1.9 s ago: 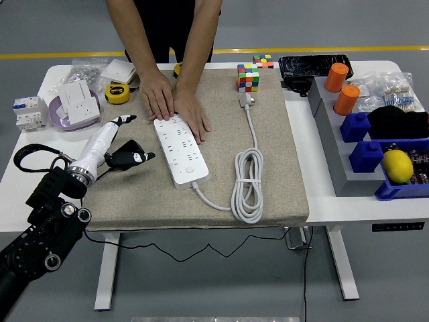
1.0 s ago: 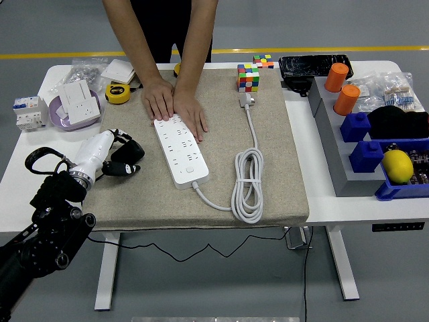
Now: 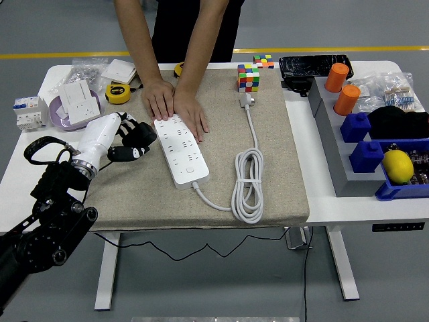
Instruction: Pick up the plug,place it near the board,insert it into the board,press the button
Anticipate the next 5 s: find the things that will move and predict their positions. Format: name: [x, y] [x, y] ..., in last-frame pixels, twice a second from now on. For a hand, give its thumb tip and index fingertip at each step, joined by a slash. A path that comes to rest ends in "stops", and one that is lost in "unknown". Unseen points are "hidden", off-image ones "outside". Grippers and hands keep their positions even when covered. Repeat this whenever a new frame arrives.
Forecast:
black power adapter plug: [140, 136] [160, 144] [158, 145] [156, 146] [156, 147] stops
white and black robot hand: [148, 149]/[137, 124] [165, 156]/[158, 129] [163, 158]/[158, 131] [162, 159]/[157, 131] [162, 160]/[157, 133] [162, 163]/[160, 134] [164, 166]/[165, 131] [165, 125]/[151, 98] [158, 118]/[144, 107] [164, 137]/[153, 129] [179, 149]/[164, 134]

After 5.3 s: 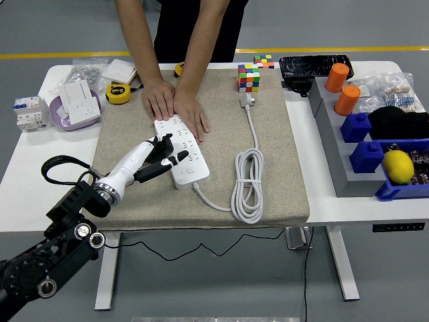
white and black robot hand: [187, 153]/[171, 135] [201, 157]/[185, 134] [198, 150]/[181, 124] [175, 162]/[153, 139] [181, 162]/[160, 138] [186, 164]/[165, 137] [190, 163]/[171, 136] [194, 160]/[178, 134] [223, 148]/[206, 121] [189, 179]/[192, 160] [179, 184]/[187, 165]

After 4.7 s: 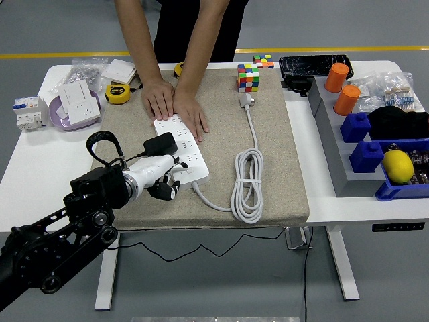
white and black robot hand: [178, 183]/[187, 166] [179, 184]/[188, 164] [180, 186]/[189, 167] [180, 189]/[190, 170] [184, 176]/[194, 157] [177, 121]/[176, 100] [170, 103]/[154, 74] [191, 153]/[183, 112] [182, 173]/[188, 148] [178, 183]/[190, 164] [179, 186]/[190, 167]

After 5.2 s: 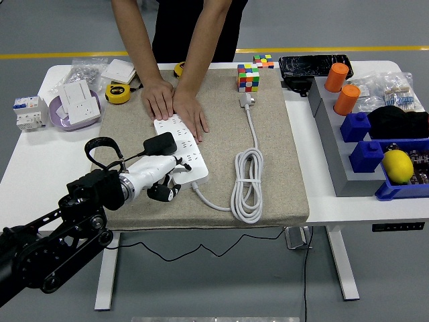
white and black robot hand: [179, 187]/[190, 168] [179, 187]/[190, 170] [177, 186]/[188, 169] [196, 117]/[201, 100] [181, 110]/[165, 79] [182, 150]/[168, 116] [175, 161]/[168, 129] [171, 156]/[163, 130] [167, 149]/[159, 126] [164, 140]/[154, 118] [161, 130]/[153, 115]

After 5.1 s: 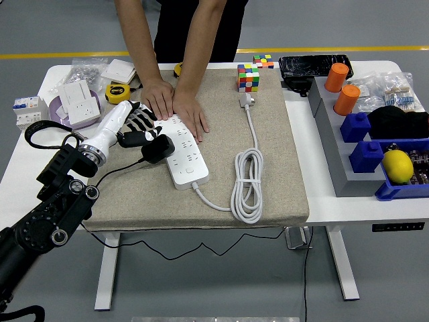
black power adapter plug: [158, 148] [158, 148] [158, 148] [158, 148] [154, 140] [139, 141] [133, 154] stops
white and black robot hand: [161, 128]/[153, 114] [178, 144]/[165, 122] [174, 155]/[160, 129] [168, 159]/[156, 134] [164, 150]/[151, 127] [148, 152]/[136, 128] [140, 166]/[132, 141] [145, 125]/[120, 100] [100, 120]/[93, 109] [54, 127]/[68, 131] [57, 139]/[66, 138]
human hand on the left: [173, 98]/[171, 116] [173, 98]/[171, 116] [173, 98]/[171, 116] [173, 98]/[171, 116] [172, 98]/[170, 116] [172, 98]/[170, 116] [173, 99]/[170, 116] [169, 77]/[166, 87] outside outside outside

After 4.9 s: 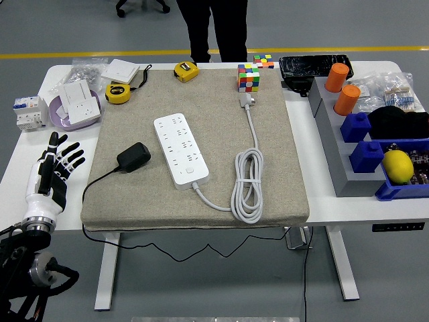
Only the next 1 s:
white and black robot hand: [55, 133]/[66, 136] [64, 165]/[66, 143] [61, 169]/[62, 148]

